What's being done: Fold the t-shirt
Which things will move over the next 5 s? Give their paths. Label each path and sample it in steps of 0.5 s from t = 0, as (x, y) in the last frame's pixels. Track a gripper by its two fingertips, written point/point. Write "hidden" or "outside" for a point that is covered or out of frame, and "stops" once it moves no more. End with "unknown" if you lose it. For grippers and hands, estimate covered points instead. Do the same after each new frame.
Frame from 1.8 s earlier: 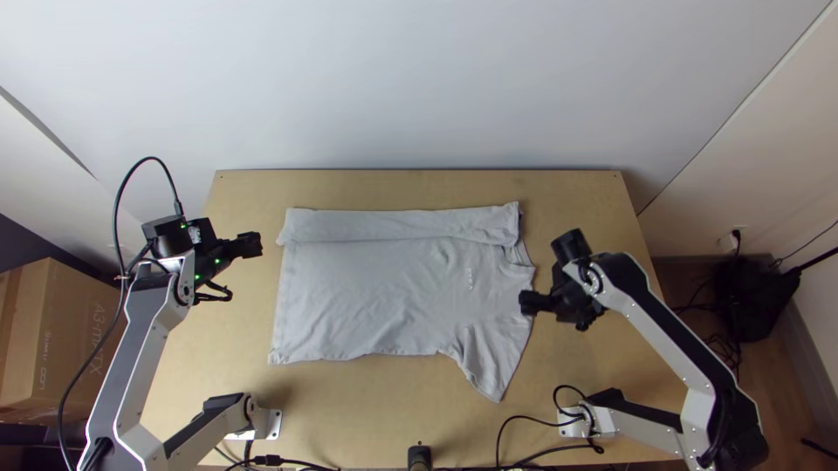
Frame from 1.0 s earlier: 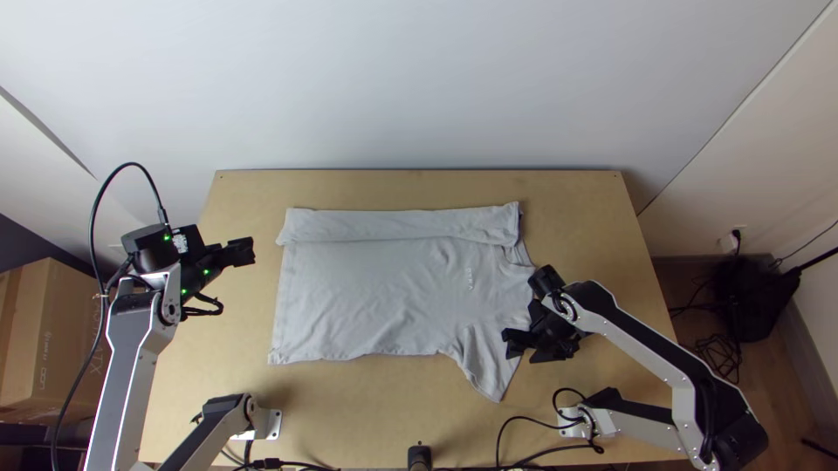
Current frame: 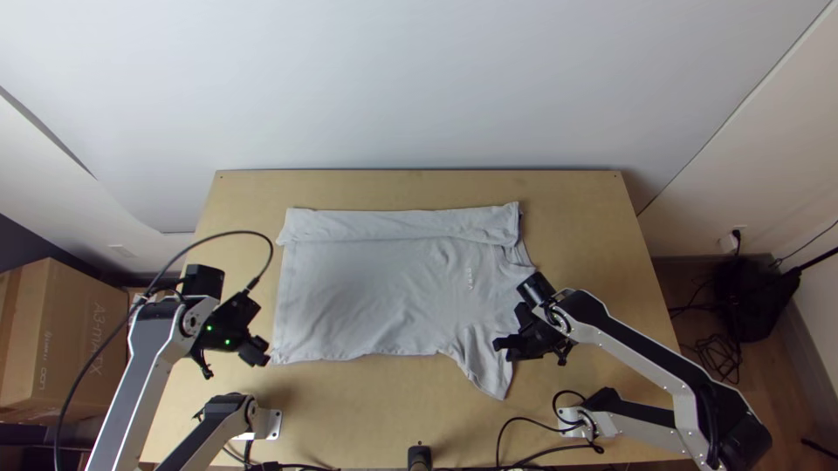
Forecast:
light grey t-shirt: (405, 288) (406, 288) (407, 288) (408, 289) (407, 278) (405, 263) (404, 253) (402, 243) stops
robot's left gripper: (246, 332)/(275, 354) (257, 344)/(280, 370) (267, 343)/(289, 368) (253, 341)/(275, 367) (265, 313)/(288, 338) (260, 274)/(285, 294) (263, 235)/(288, 250) (272, 219)/(297, 232) (246, 214)/(273, 216) (257, 240)/(274, 234) (279, 244)/(295, 237)
robot's right gripper: (490, 359)/(522, 357) (494, 362)/(526, 360) (495, 362)/(528, 359) (521, 351)/(556, 353) (514, 320)/(548, 318) (510, 280)/(544, 277) (502, 244)/(533, 244) (491, 213)/(522, 214) (518, 192)/(552, 200) (538, 185)/(547, 214) (544, 184)/(551, 213)

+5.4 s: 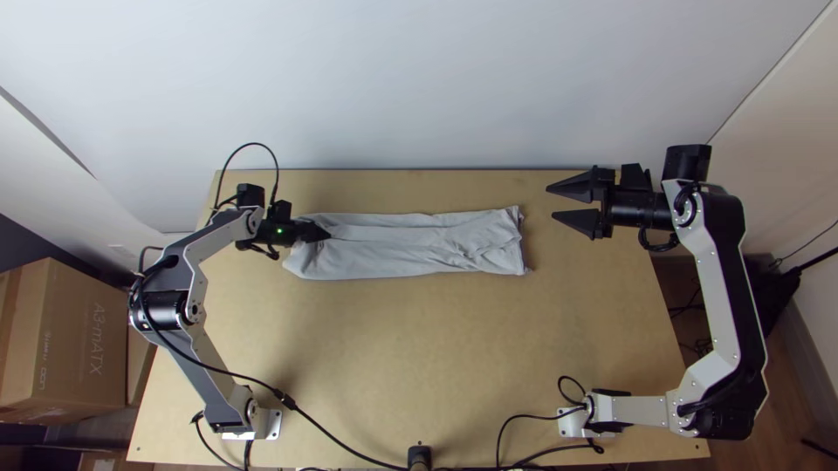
light grey t-shirt: (407, 243) (359, 245) (355, 245) (351, 245) (347, 245) (350, 245) (353, 245) (355, 245) (355, 245) (374, 240) (477, 219)
robot's left gripper: (315, 239)/(334, 235) (261, 244)/(282, 236) (185, 237)/(223, 240) (280, 218)/(314, 236) (321, 209)/(352, 225) (384, 214)/(412, 234) (352, 156)/(390, 165) (235, 151)/(281, 150) (198, 159)/(245, 155) stops
robot's right gripper: (544, 185)/(551, 214) (538, 193)/(551, 219) (540, 217)/(566, 237) (547, 220)/(573, 239) (552, 231)/(578, 250) (539, 241)/(567, 256) (475, 226)/(505, 231) (407, 229)/(435, 228) (385, 243)/(412, 240) (391, 249)/(416, 247) (511, 206)/(533, 218)

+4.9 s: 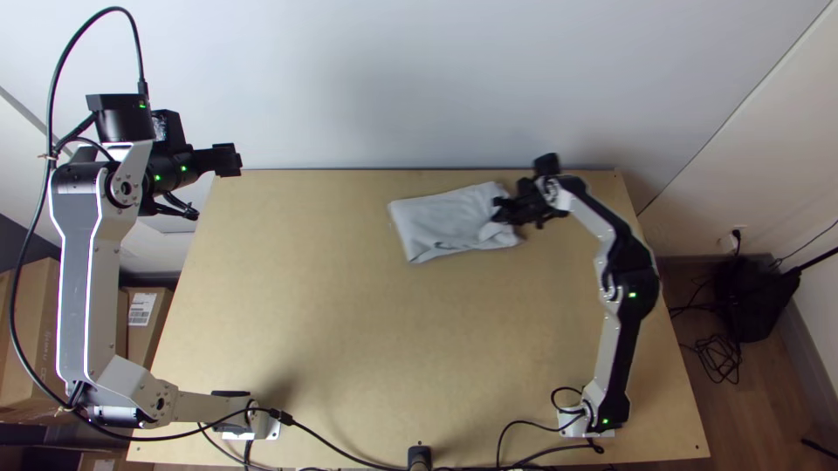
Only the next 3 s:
light grey t-shirt: (453, 221) (572, 209) stops
robot's left gripper: (193, 158)/(242, 155) (198, 157)/(246, 154) (162, 163)/(211, 152) (85, 245)/(146, 229) (156, 285)/(203, 271) (216, 286)/(257, 283) (216, 286)/(257, 283)
robot's right gripper: (484, 213)/(507, 222) (598, 210)/(618, 231) (697, 183)/(740, 200) (757, 158)/(827, 179) (677, 237)/(742, 248) (574, 283)/(618, 282) (575, 283)/(617, 283)

